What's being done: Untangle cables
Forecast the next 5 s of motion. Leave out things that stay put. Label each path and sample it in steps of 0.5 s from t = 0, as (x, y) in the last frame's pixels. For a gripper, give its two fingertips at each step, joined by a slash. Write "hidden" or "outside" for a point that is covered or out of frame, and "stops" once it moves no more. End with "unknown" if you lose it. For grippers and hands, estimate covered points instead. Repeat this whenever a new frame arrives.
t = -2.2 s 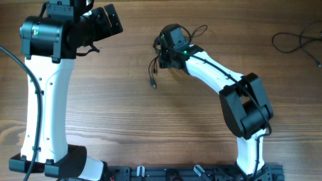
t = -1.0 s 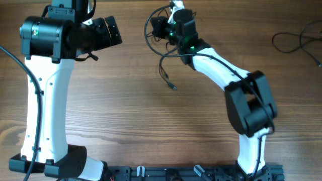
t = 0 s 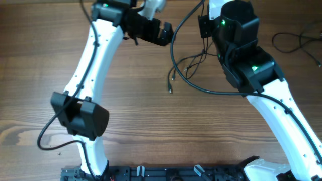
black cable with silver plug: (196, 53) (211, 50) (220, 63) (235, 63) (246, 60) (251, 53) (251, 40) (263, 41) (282, 50) (302, 59) (288, 67)
black cable with small plug: (190, 64) (207, 71) (214, 90) (222, 94) (225, 93) (225, 93) (225, 95) (212, 93) (191, 90) (170, 86) (162, 84)
robot's left gripper: (154, 32)/(174, 38) (177, 19)/(195, 30) (160, 28)/(184, 27) (171, 46)/(194, 37) (205, 66)/(229, 53) (232, 78)/(254, 61) (238, 78)/(244, 73) (149, 59)/(149, 59) (119, 45)/(119, 45) (118, 46)/(118, 46) (117, 48)/(117, 48)

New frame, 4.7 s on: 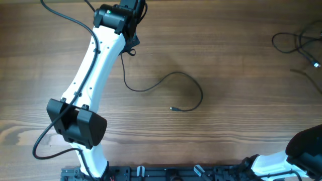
black cable with silver plug: (309, 63) (274, 69) (274, 69) (274, 69) (272, 68) (269, 67) (288, 69) (303, 70) (298, 72) stops
robot's left gripper: (117, 47)/(117, 47) (117, 48)/(117, 48) (116, 51)/(116, 51) (115, 54)/(115, 54) (116, 55)/(116, 55) (118, 55)/(118, 55) (119, 54)/(119, 54) (121, 53)/(121, 53) stops
robot's right gripper: outside outside (309, 45)/(302, 68) (319, 67)/(310, 84) (321, 74)/(314, 89) (315, 75)/(315, 75) outside outside (314, 52)/(314, 52) (295, 34)/(297, 53) (275, 56)/(275, 56)

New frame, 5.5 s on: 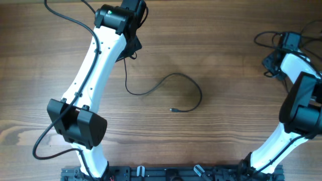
black cable with silver plug: (298, 72) (303, 56) (305, 59) (306, 62) stops
black cable with small plug: (163, 85) (163, 85) (170, 78) (178, 71) (179, 66) (179, 65) hidden hidden (311, 107) (301, 103) (302, 102)
robot's left gripper: (121, 54)/(121, 54) (121, 54)/(121, 54) (130, 42)/(130, 42) (163, 13)/(163, 13) outside (138, 2)/outside (105, 26)/(137, 20) (117, 35)/(149, 33) (116, 42)/(147, 41) (117, 43)/(148, 42) (118, 44)/(149, 43)
robot's right gripper: (275, 69)/(275, 69) (307, 76)/(307, 76) (292, 58)/(292, 58) (168, 27)/(188, 20) (150, 36)/(166, 24) (144, 35)/(144, 35) outside outside outside outside (320, 54)/(317, 78)

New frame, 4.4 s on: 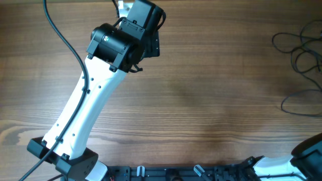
black cable with small plug: (301, 103) (302, 102) (302, 102) (306, 100) (312, 101) (319, 107) (320, 109) stops
robot's left gripper: (116, 43)/(148, 42) (118, 44)/(149, 43) (118, 44)/(149, 43) (117, 47)/(148, 46) (117, 47)/(148, 46) (117, 47)/(148, 46) (114, 53)/(145, 54) (115, 53)/(146, 54) (118, 53)/(149, 54) stops
robot's right gripper: outside outside/(318, 81) (270, 87)/(270, 87) (312, 110)/(312, 110) (307, 75)/(315, 97) (299, 55)/outside (264, 86)/(292, 86) (263, 88)/(284, 99) (232, 92)/(254, 91) (229, 95)/(257, 91) (229, 95)/(256, 92)

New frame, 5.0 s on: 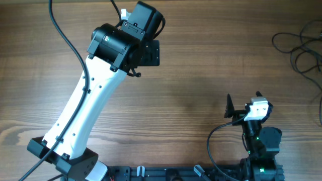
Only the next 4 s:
robot's left gripper: (118, 53)/(149, 54) (121, 49)/(152, 49) (121, 51)/(152, 51) (130, 5)/(163, 9) (90, 71)/(120, 75) (86, 98)/(112, 99) stops

